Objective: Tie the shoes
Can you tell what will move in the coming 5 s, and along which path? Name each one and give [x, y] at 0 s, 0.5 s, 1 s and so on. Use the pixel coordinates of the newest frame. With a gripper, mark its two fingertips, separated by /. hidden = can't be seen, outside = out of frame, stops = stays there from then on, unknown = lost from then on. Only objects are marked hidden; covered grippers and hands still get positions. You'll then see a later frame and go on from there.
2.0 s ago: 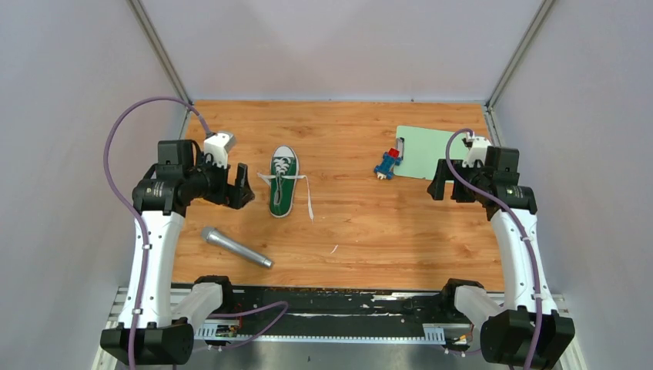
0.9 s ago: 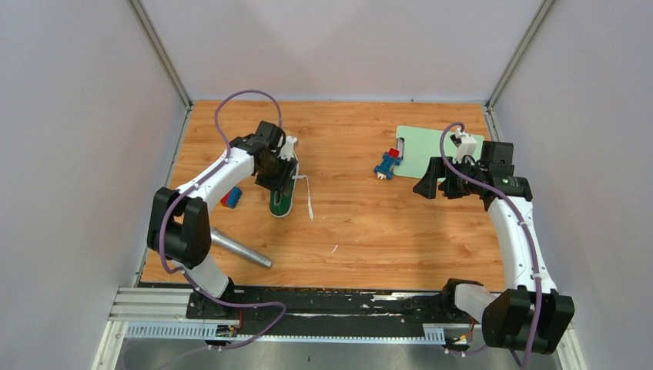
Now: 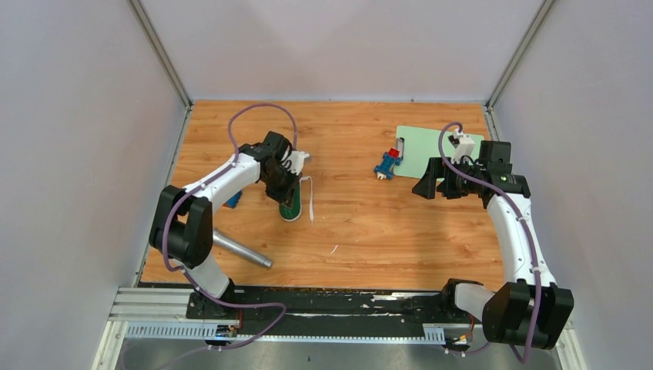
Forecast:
green sneaker with white laces: [290, 185] [314, 210] [314, 211] [314, 211] [314, 211] [314, 211] [320, 227] [326, 228] stops
robot's left gripper: [292, 208]/[292, 208] [314, 233]/[314, 233] [298, 195]/[307, 207] [288, 198]/[291, 211] [293, 208]/[293, 208] [302, 202]/[302, 202] [317, 217]/[317, 217] [309, 214]/[309, 214] [278, 189]/[283, 191] [260, 192]/[265, 195] [255, 197]/[261, 200]
robot's right gripper: [413, 190]/[435, 188] [412, 190]/[434, 188] [390, 202]/[408, 191] [372, 208]/[383, 189] [371, 208]/[382, 188] [356, 213]/[363, 191] [344, 233]/[344, 205] [351, 240]/[349, 214] [361, 267]/[352, 251] [344, 262]/[335, 251] [312, 239]/[312, 238]

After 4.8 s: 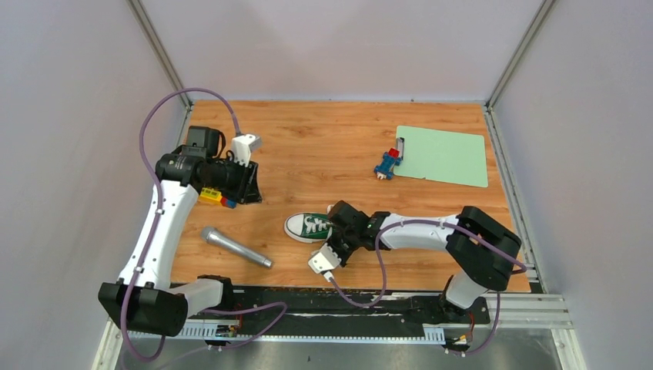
robot's left gripper: [255, 196]/[261, 198] [254, 183]/[262, 190] [263, 210]/[267, 225] [316, 214]/[308, 227] [334, 249]/[324, 255] [329, 246]/[329, 246] [315, 225]/[315, 225] [292, 228]/[292, 228] [289, 215]/[289, 215] [286, 210]/[286, 210] [286, 208]/[286, 208]
robot's right gripper: [328, 249]/[328, 249] [293, 232]/[293, 231] [313, 236]/[313, 236] [316, 231]/[316, 232] [316, 232]/[316, 233] [316, 232]/[316, 233] [348, 188]/[356, 197] [373, 227]/[376, 226] [357, 256]/[358, 252] [362, 241]/[368, 228] [362, 241]/[370, 229]

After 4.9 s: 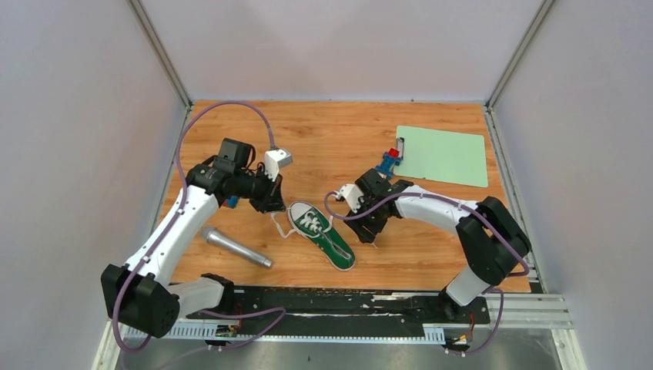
robot's left gripper: [286, 208]/[286, 208] [290, 195]/[290, 195] [299, 185]/[299, 185] [317, 192]/[317, 192] [335, 199]/[335, 199] [322, 187]/[330, 193] [303, 209]/[310, 214] [304, 221]/[308, 225] [306, 224]/[309, 227] [306, 218]/[309, 222] [309, 224]/[311, 228]
robot's right gripper: [362, 241]/[370, 228] [368, 228]/[368, 227] [353, 198]/[353, 197] [335, 197]/[335, 197] [326, 208]/[326, 207] stops

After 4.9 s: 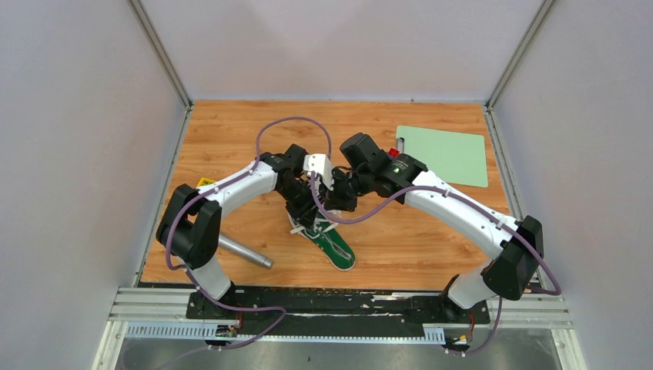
robot's left gripper: [309, 224]/[312, 228] [306, 222]/[308, 226] [309, 217]/[309, 217] [319, 215]/[319, 215] [324, 218]/[324, 218] [325, 219]/[325, 220] [326, 218]/[327, 220] [322, 220]/[322, 220] [320, 222]/[321, 222] [319, 220]/[320, 222] [312, 214]/[315, 215]
robot's right gripper: [325, 209]/[325, 208] [325, 209]/[325, 208] [325, 209]/[325, 208] [321, 209]/[321, 208] [310, 206]/[310, 205] [316, 206]/[316, 205] [316, 202]/[317, 202] [337, 191]/[341, 187] [347, 213]/[351, 208] [342, 213]/[344, 207] [329, 221]/[331, 215]

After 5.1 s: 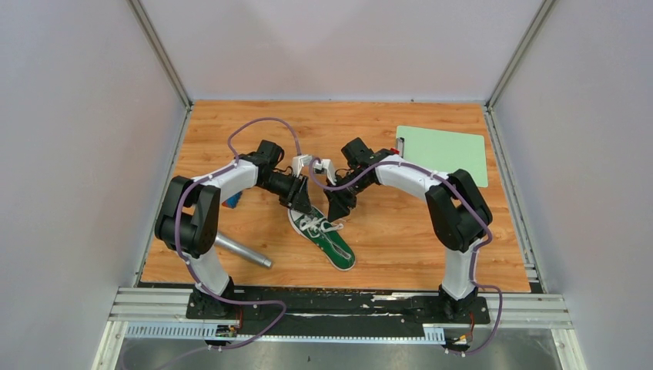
robot's left gripper: [311, 214]/[315, 215] [311, 213]/[315, 215] [309, 214]/[313, 216] [317, 208]/[321, 211] [328, 219]/[330, 221] [331, 212]/[331, 212] [331, 212]/[331, 212] [330, 210]/[331, 210] [322, 207]/[325, 209] [308, 204]/[314, 207] [317, 194]/[321, 198]
robot's right gripper: [328, 221]/[330, 216] [326, 222]/[327, 218] [326, 223]/[326, 222] [341, 203]/[341, 203] [347, 212]/[347, 211] [345, 203]/[345, 202] [327, 178]/[327, 177] [322, 178]/[322, 177] [319, 177]/[319, 177] [309, 174]/[309, 173] [308, 172]/[308, 172]

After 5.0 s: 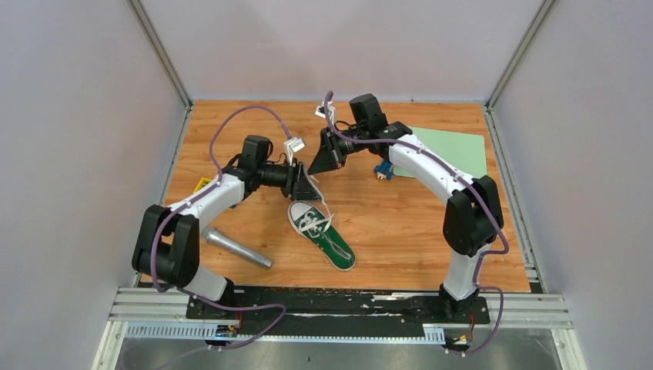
robot's left gripper: [317, 194]/[321, 198] [320, 196]/[320, 196] [319, 199]/[319, 199] [316, 205]/[316, 205] [312, 213]/[312, 213] [317, 213]/[317, 213] [310, 206]/[310, 206] stops
robot's right gripper: [308, 172]/[308, 172] [316, 184]/[317, 183] [340, 192]/[343, 188] [335, 219]/[336, 213] [331, 219]/[331, 217] [342, 212]/[343, 210] [337, 217]/[337, 208] [328, 221]/[327, 219] [343, 205]/[343, 204] [339, 218]/[339, 208] [329, 217]/[329, 216]

